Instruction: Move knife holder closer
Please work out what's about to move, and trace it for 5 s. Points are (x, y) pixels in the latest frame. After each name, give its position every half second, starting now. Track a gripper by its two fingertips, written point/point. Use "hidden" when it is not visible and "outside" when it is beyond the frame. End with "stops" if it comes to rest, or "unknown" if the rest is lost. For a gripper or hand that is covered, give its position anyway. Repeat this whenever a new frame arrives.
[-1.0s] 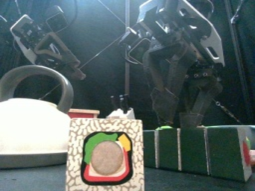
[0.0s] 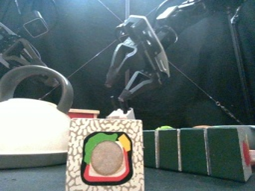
wooden knife holder with black-handled knives: (121, 118) (121, 118) (121, 118) (121, 118) (121, 118) (120, 118) (117, 118) (114, 118) (114, 118) (113, 118) (112, 117)
left gripper: (57, 84)/(53, 86) (59, 65)/(55, 69) (84, 63)/(80, 75) (87, 69)/(83, 79) (90, 74)/(85, 83) (93, 78)/(86, 86) (92, 77)/(86, 86) (91, 79)/(84, 88) (90, 79)/(84, 89) stops
right gripper: (108, 87)/(121, 100) (113, 104)/(125, 105) (139, 118)/(150, 122) (135, 123)/(146, 127) (132, 128)/(143, 132) (128, 132)/(138, 136) (122, 132)/(132, 136) (119, 131)/(129, 135) (117, 128)/(126, 134) stops

